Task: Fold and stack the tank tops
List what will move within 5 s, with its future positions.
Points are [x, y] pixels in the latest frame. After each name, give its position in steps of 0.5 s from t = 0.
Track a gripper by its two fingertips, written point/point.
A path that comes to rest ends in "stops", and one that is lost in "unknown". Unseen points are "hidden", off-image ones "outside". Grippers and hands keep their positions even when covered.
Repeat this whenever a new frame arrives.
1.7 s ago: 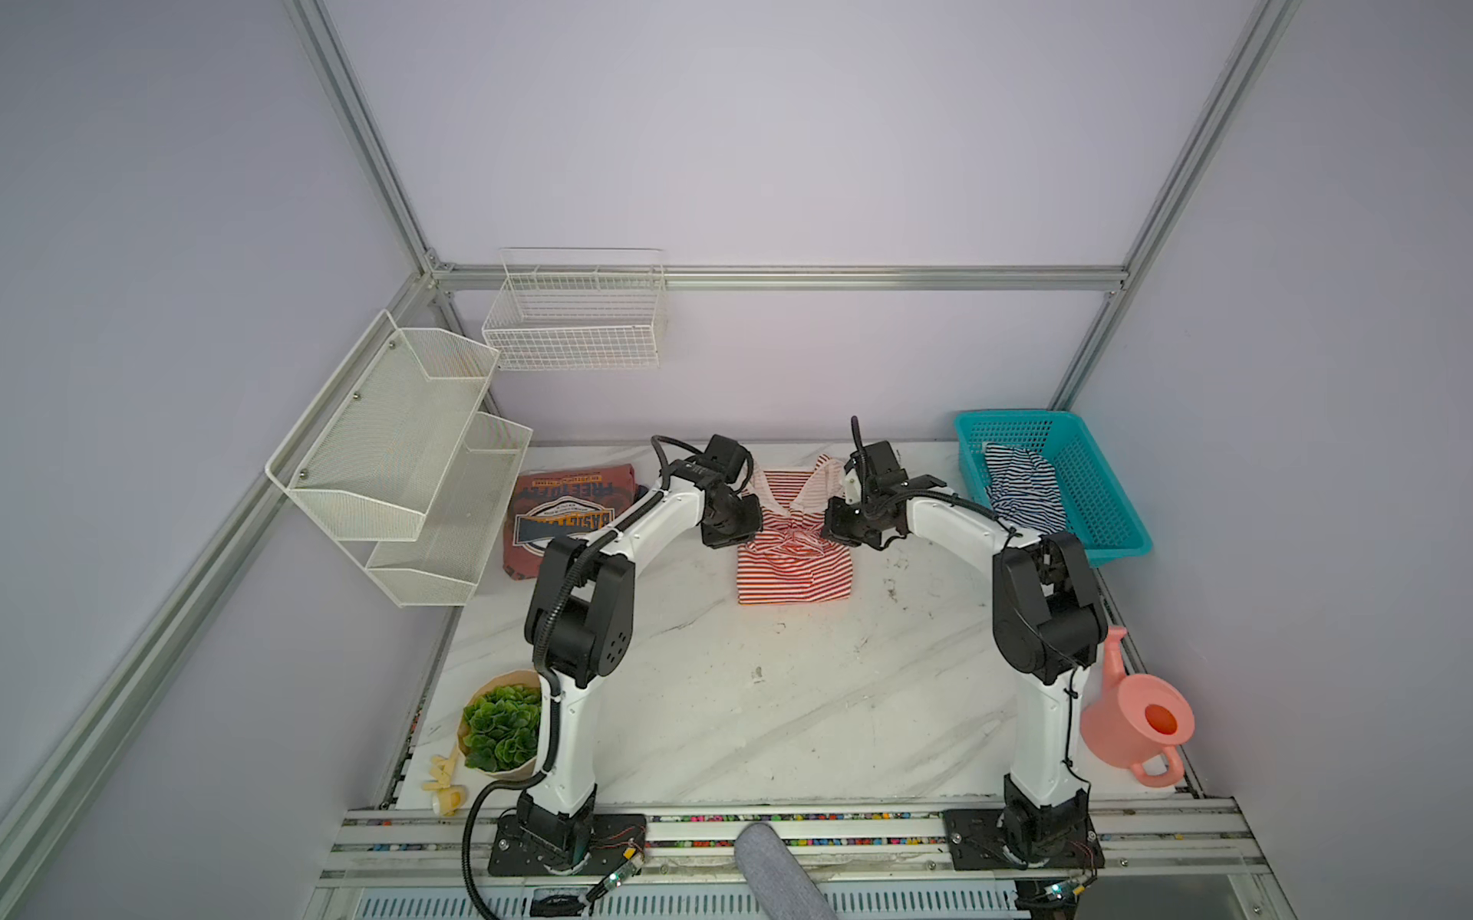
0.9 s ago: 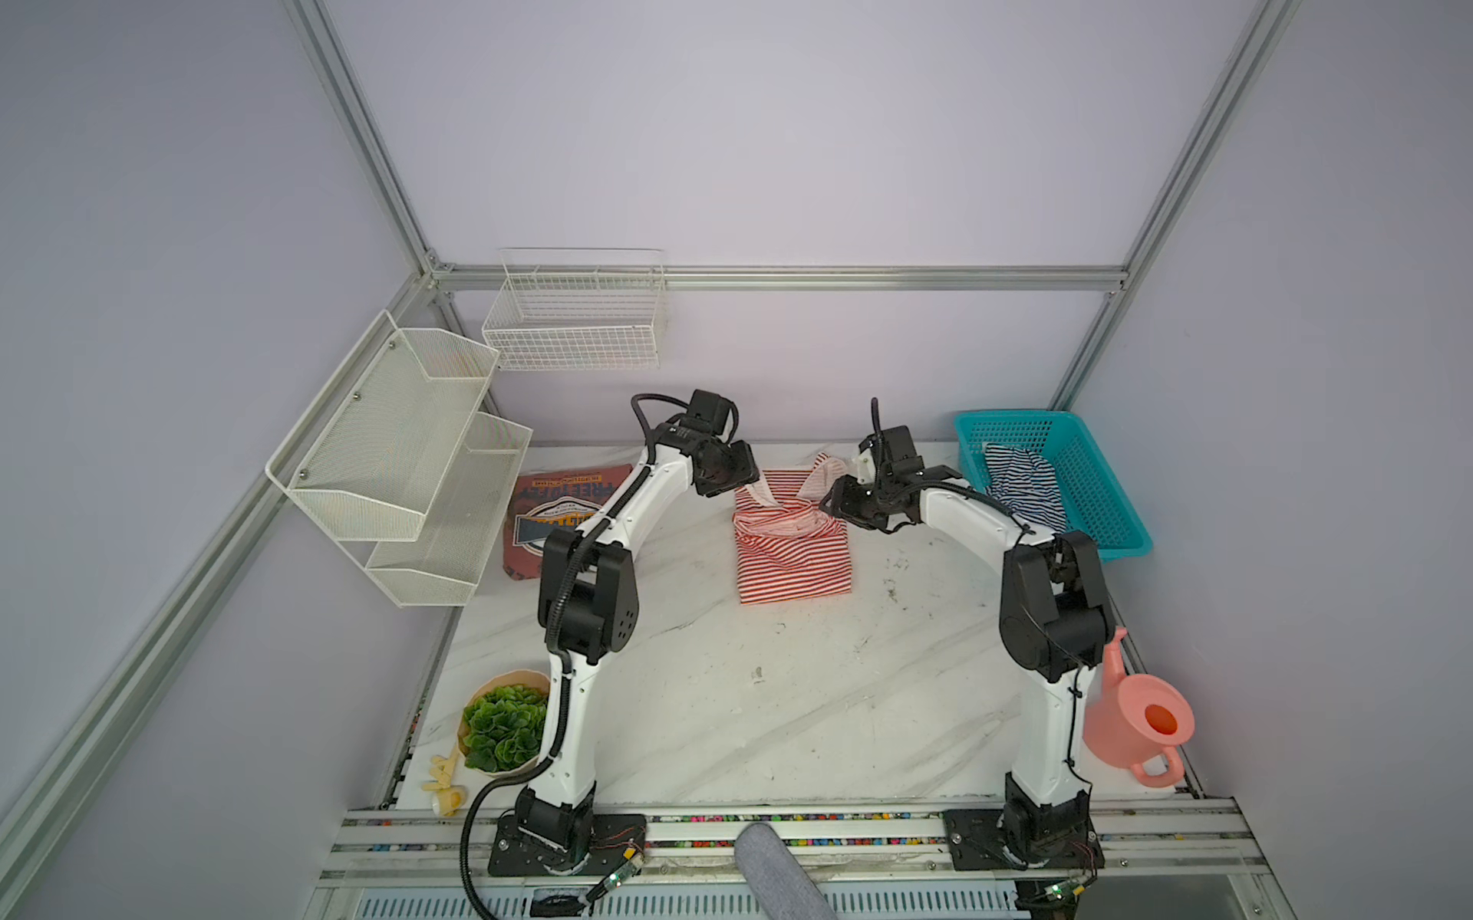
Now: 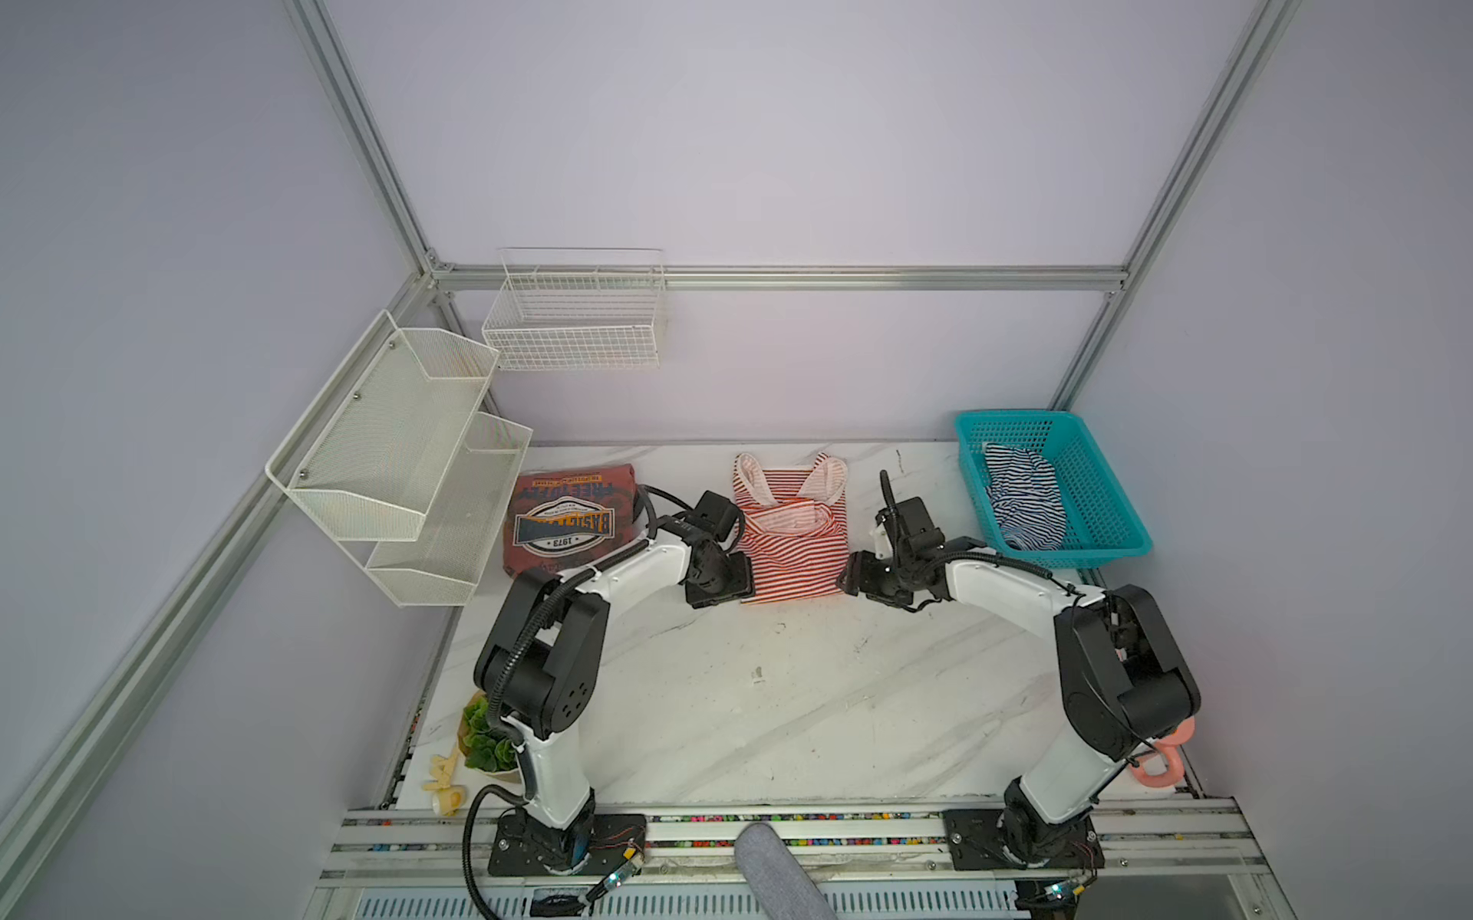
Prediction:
red and white striped tank top: [792, 534] [792, 534] [792, 535] [797, 557] [811, 580] [817, 584] [826, 574] [839, 562] [846, 556] [836, 573] [831, 566]
robot's left gripper: [722, 599]/[753, 592] [735, 593]/[763, 583] [744, 602]/[754, 598] [744, 618]/[744, 618] [743, 642]/[743, 642] [763, 583]/[763, 583] [777, 536]/[777, 536] [803, 514]/[803, 514] [795, 525]/[796, 525] [786, 556]/[787, 556] [792, 522]/[793, 522]
robot's right gripper: [836, 583]/[864, 591] [830, 584]/[856, 592] [839, 590]/[841, 590] [846, 610]/[847, 610] [857, 636]/[858, 636] [859, 611]/[860, 611] [878, 572]/[880, 573] [892, 562]/[893, 563] [894, 572]/[895, 573] [897, 582]/[898, 583] [891, 559]/[892, 560]

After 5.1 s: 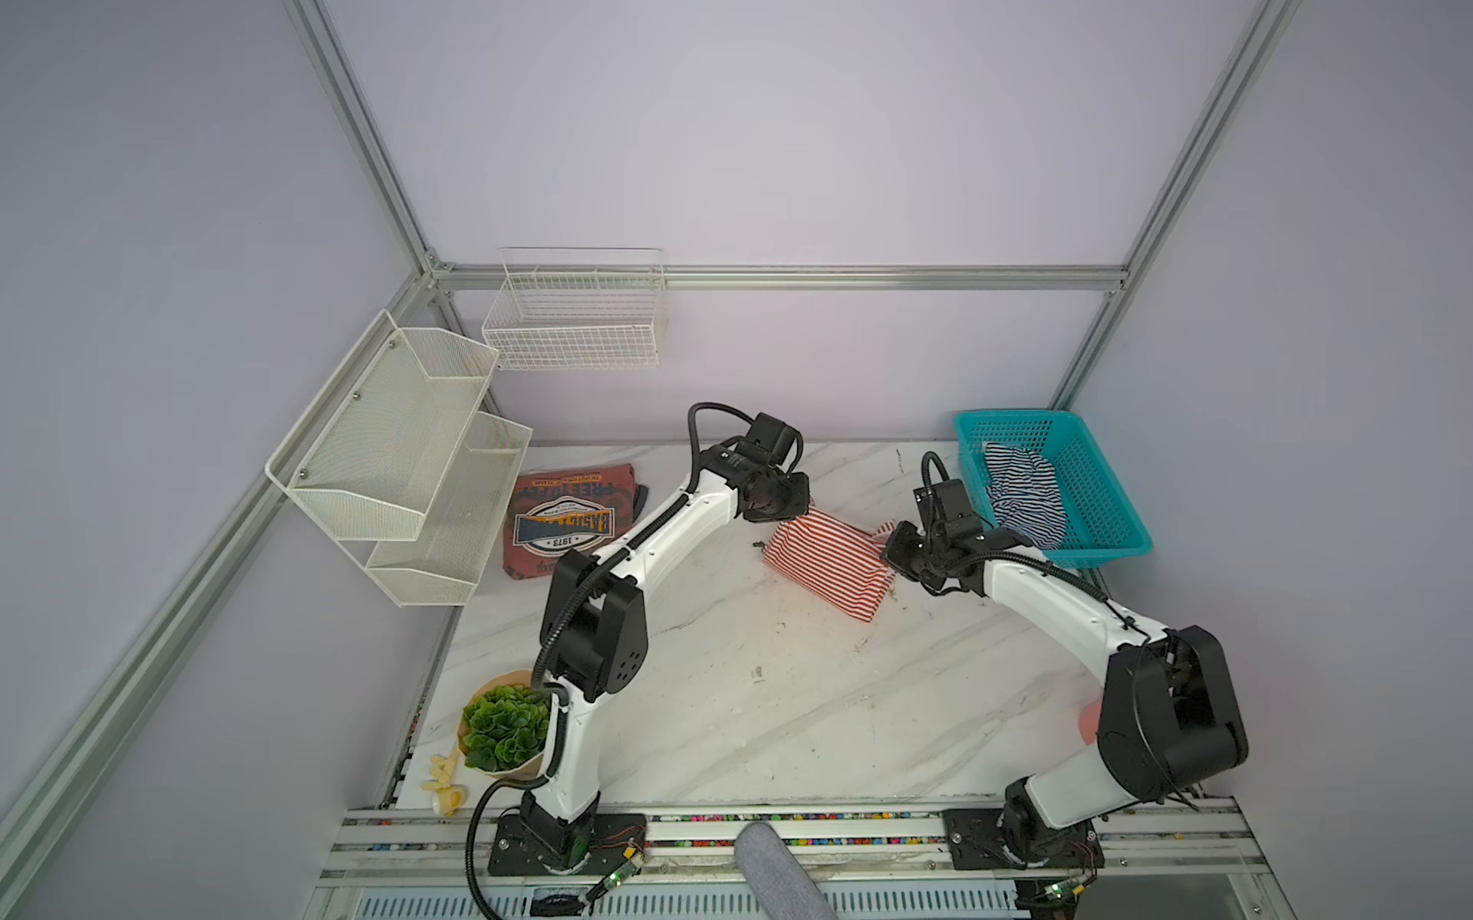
red and white striped tank top: [831, 563] [852, 550] [854, 552] [853, 552] [851, 552] [846, 548] [839, 542] [836, 542] [810, 541] [755, 532] [689, 520]
robot's left gripper: [797, 507]/[797, 507] [803, 485]/[821, 482] [785, 463]/[812, 458] [800, 503]/[830, 503] [803, 518]/[832, 520] [804, 532]/[831, 533] [809, 538]/[826, 537] [814, 543]/[815, 543] [784, 543]/[785, 543] [714, 499]/[715, 499] [654, 466]/[655, 466]
robot's right gripper: [891, 556]/[892, 557] [913, 539]/[919, 544] [907, 507]/[935, 534] [888, 547]/[926, 574] [871, 558]/[907, 582] [858, 541]/[889, 561] [851, 539]/[871, 553] [848, 538]/[872, 552] [887, 537]/[925, 555] stops

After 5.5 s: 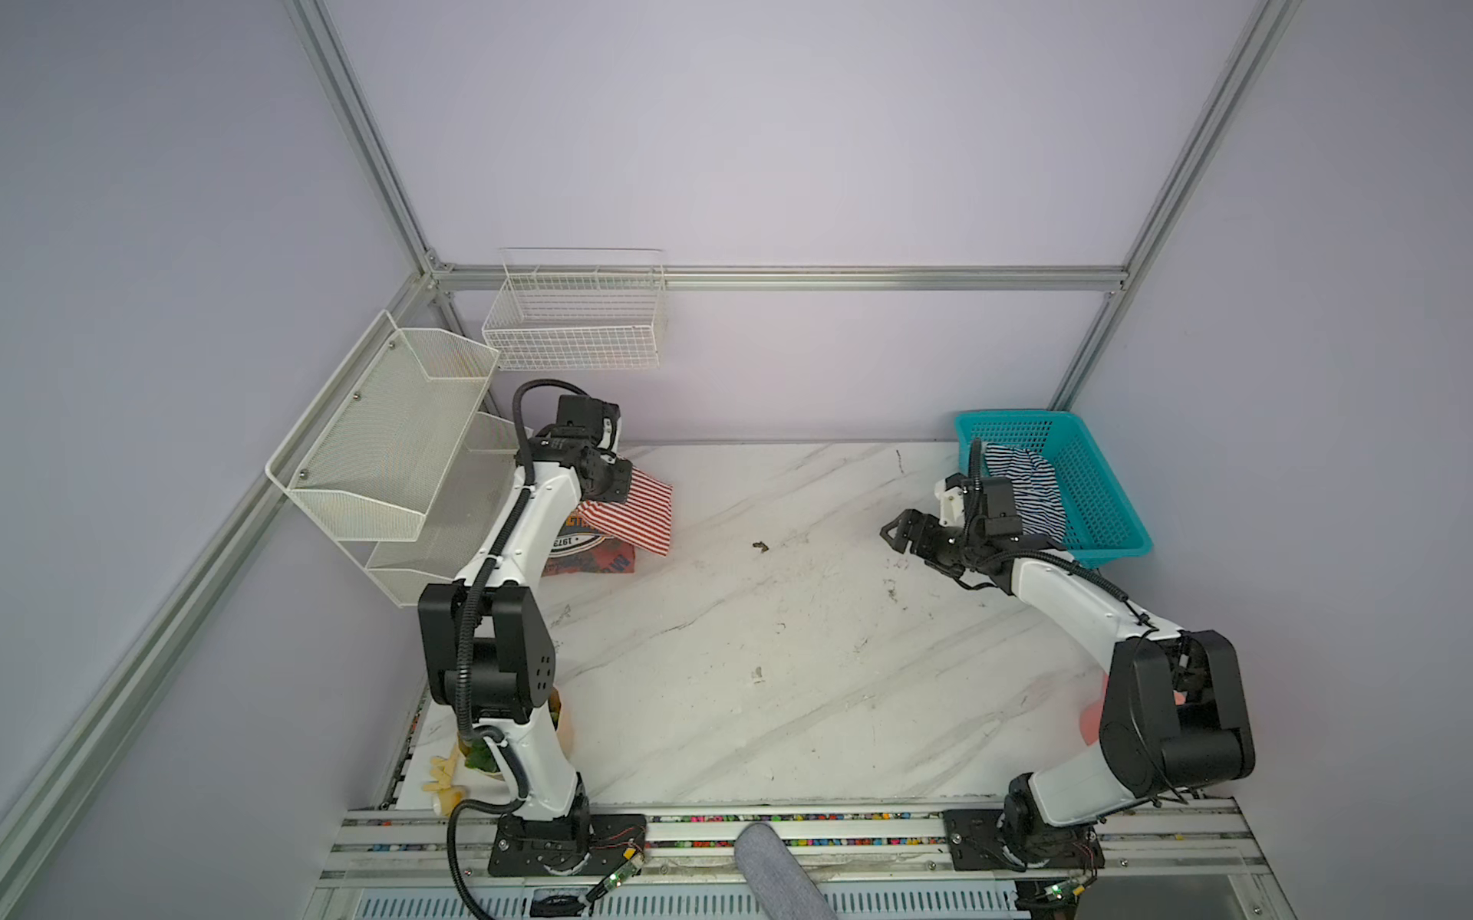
red and white striped tank top: [624, 508] [598, 513] [589, 519] stops
robot's left gripper: [610, 483]/[611, 483] [577, 492]/[579, 492] [560, 514]/[561, 514] [535, 521]/[585, 521] [532, 476]/[589, 476] [568, 475]/[623, 471] [567, 528]/[619, 523] [578, 492]/[631, 485] [678, 465]/[732, 467] [727, 496]/[780, 503] [733, 505]/[785, 512]
robot's right gripper: [881, 532]/[916, 550] [877, 535]/[912, 553] [875, 536]/[910, 553] [872, 538]/[908, 555] [869, 539]/[905, 556] [869, 544]/[905, 561] [869, 544]/[905, 561] [902, 479]/[942, 498] [1017, 458]/[1058, 484] [998, 500]/[1035, 520] [1015, 515]/[1017, 516]

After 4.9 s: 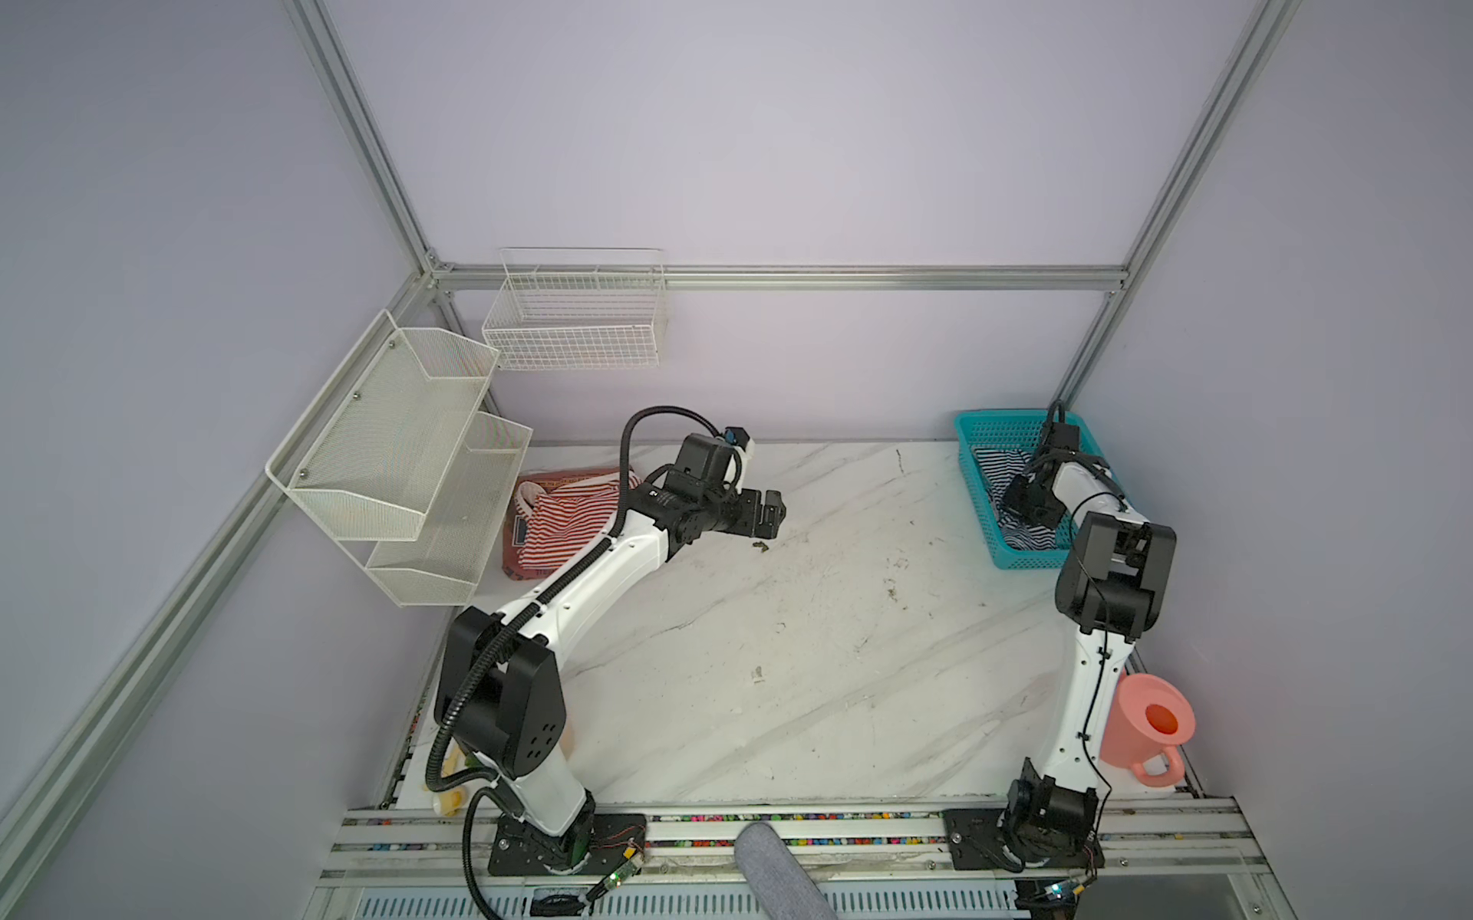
navy and white striped tank top: [1022, 499] [1024, 478] [964, 432] [846, 500] [809, 574] [799, 598] [802, 596] [804, 591] [810, 578] [815, 588] [807, 596]
robot's left gripper: [733, 505]/[784, 512] [738, 507]/[790, 515] [730, 492]/[785, 501] [706, 486]/[765, 495] [704, 498]/[762, 507] [726, 579]/[767, 588] [761, 649]/[804, 657] [780, 666]/[793, 667] [786, 635]/[787, 635] [764, 614]/[765, 614] [725, 588]/[725, 588]
robot's right gripper: [1014, 513]/[1016, 515] [1056, 439]/[1059, 440] [987, 368]/[989, 370] [896, 463]/[899, 464] [798, 539]/[824, 548] [805, 537]/[828, 544] [839, 606]/[866, 613] [838, 619]/[839, 620] [846, 569]/[847, 569] [825, 572]/[844, 576] [834, 590]/[859, 594]

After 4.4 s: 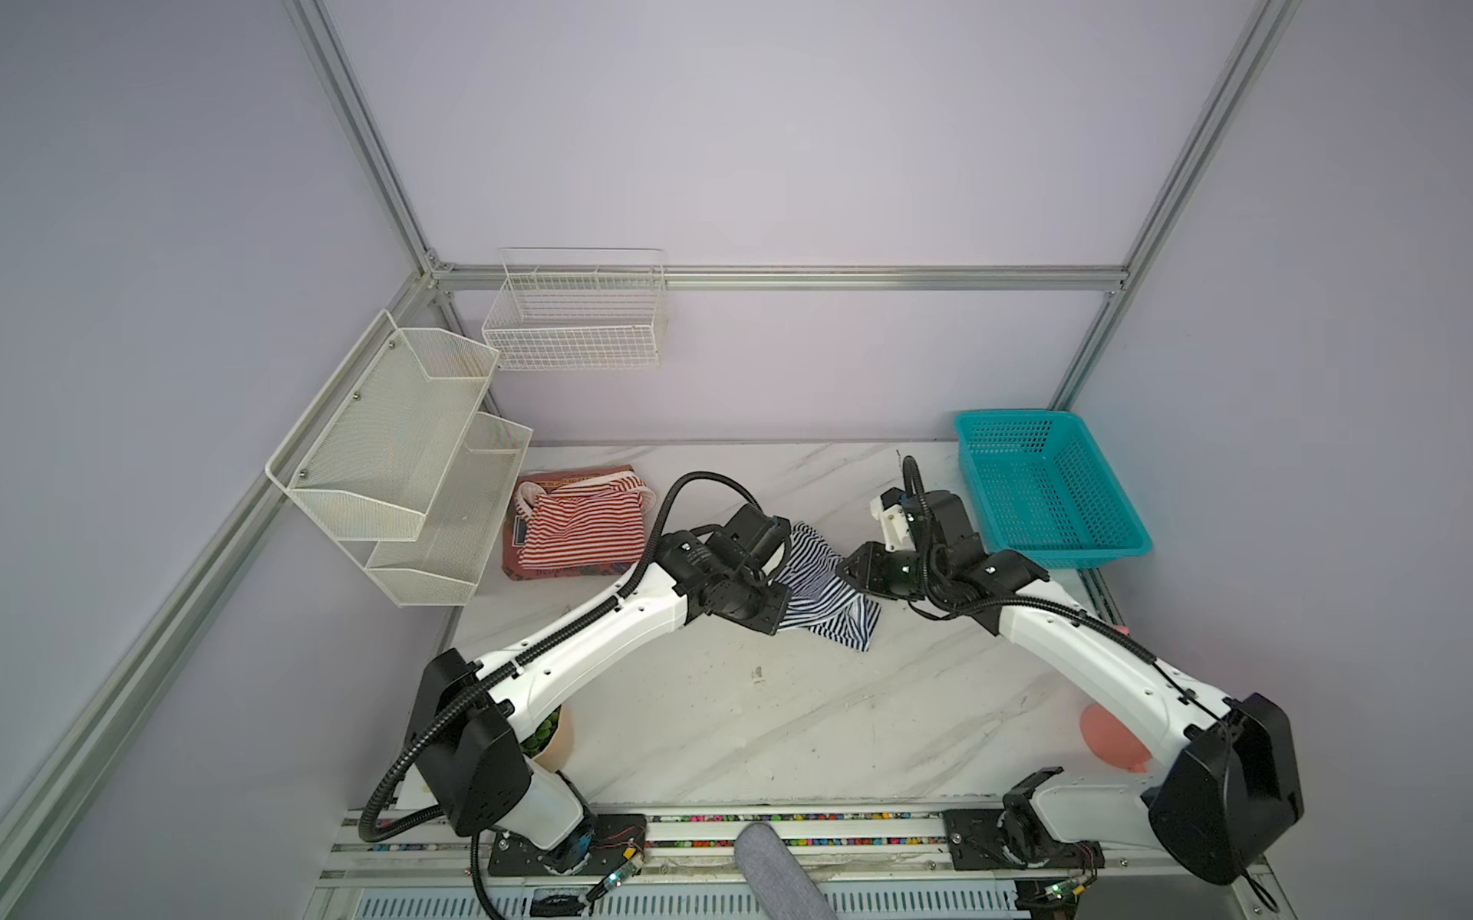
navy and white striped tank top: [817, 586] [809, 594] [803, 600] [803, 600] [804, 595] [807, 512] [796, 506] [792, 451] [798, 412] [804, 472] [799, 597]
robot's left gripper: [772, 612]/[773, 612] [730, 593]/[731, 593] [718, 591]/[719, 591] [714, 592]/[714, 592] [709, 590]/[710, 590] [683, 458]/[684, 458] [654, 419]/[654, 419] [699, 387]/[699, 387] [662, 229]/[662, 229] [714, 542]/[714, 542] [710, 641]/[710, 641]
robot's right gripper: [835, 571]/[845, 573] [832, 577]/[856, 582] [850, 608]/[875, 611] [858, 605]/[882, 608] [867, 605]/[869, 605] [923, 420]/[925, 420] [962, 401]/[964, 401] [902, 362]/[904, 362] [957, 259]/[959, 259] [885, 523]/[886, 523] [886, 626]/[887, 626]

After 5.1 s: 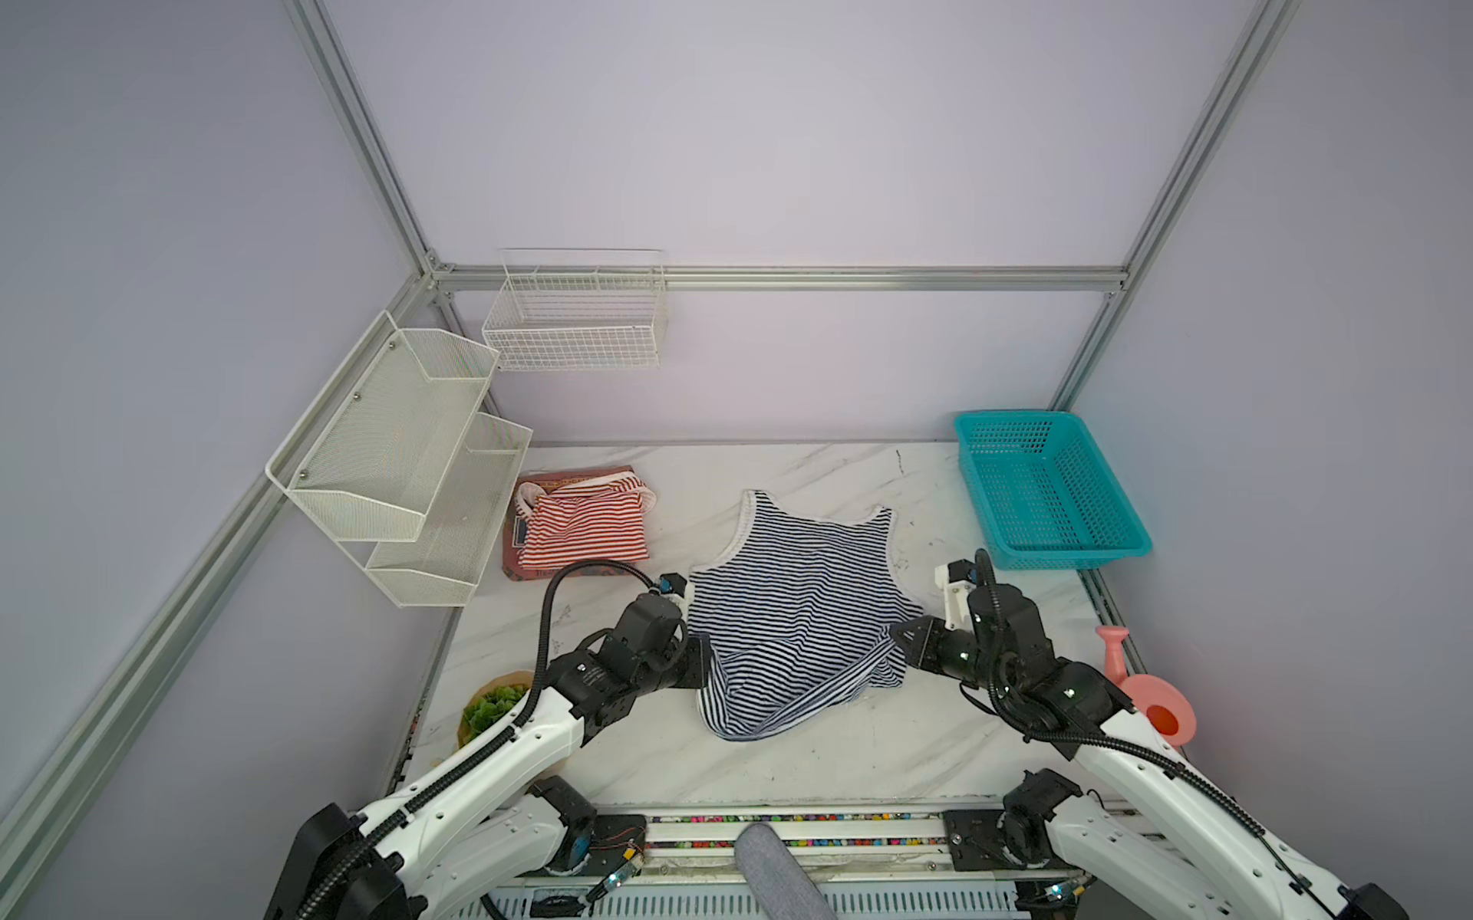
navy and white striped tank top: [799, 614] [800, 640] [801, 658] [801, 658] [801, 656] [809, 643] [836, 616] [841, 598] [834, 591] stops
robot's left gripper: [709, 651]/[709, 651] [684, 679]/[684, 679] [646, 709]/[682, 705] [720, 596]/[744, 596] [768, 551]/[783, 550] [757, 550]/[772, 547] [732, 586]/[748, 582] [730, 625]/[747, 619] [699, 636]/[721, 628] [736, 529]/[757, 524] [727, 544]/[747, 539]
robot's right gripper: [890, 631]/[892, 631] [910, 681]/[912, 682] [929, 712]/[947, 723] [876, 669]/[890, 675] [863, 658]/[876, 663] [872, 628]/[887, 633] [859, 550]/[873, 554] [840, 509]/[852, 512] [813, 508]/[834, 509] [847, 518]/[872, 520] [878, 595]/[904, 600]

